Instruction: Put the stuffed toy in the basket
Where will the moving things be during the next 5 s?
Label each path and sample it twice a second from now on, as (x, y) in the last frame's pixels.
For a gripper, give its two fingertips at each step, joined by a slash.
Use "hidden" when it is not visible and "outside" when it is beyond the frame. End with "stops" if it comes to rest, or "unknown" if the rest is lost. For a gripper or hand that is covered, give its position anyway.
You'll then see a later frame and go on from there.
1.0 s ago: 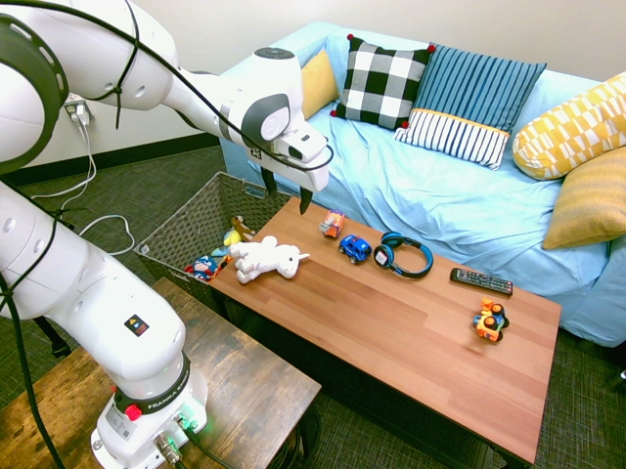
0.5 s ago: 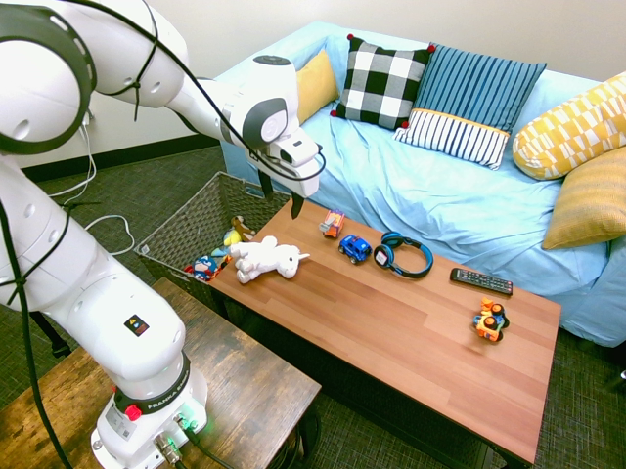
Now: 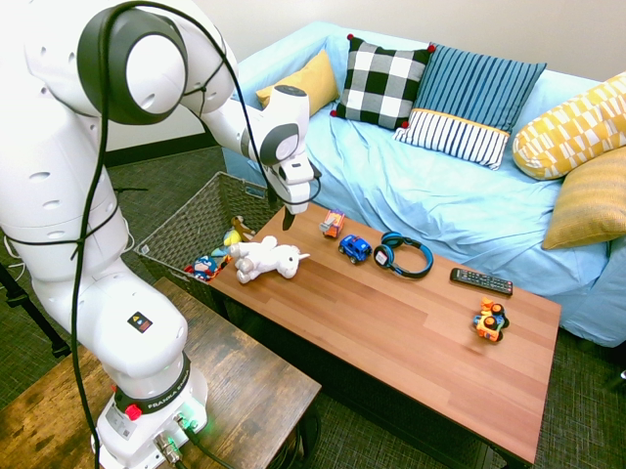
white stuffed unicorn: (266, 259) (266, 259) (266, 259) (265, 259) (263, 258) (261, 256) (259, 245) (251, 217) (234, 192) (215, 192) (212, 198)
gripper: (287, 228)/(275, 209) (280, 245)/(272, 226) (284, 261)/(278, 244) (282, 270)/(275, 253) (280, 270)/(272, 254) (277, 264)/(272, 254) (276, 252)/(273, 248) (273, 212)/(269, 209) (250, 184)/(246, 182) (228, 183)/(224, 182) (224, 193)/(221, 191)

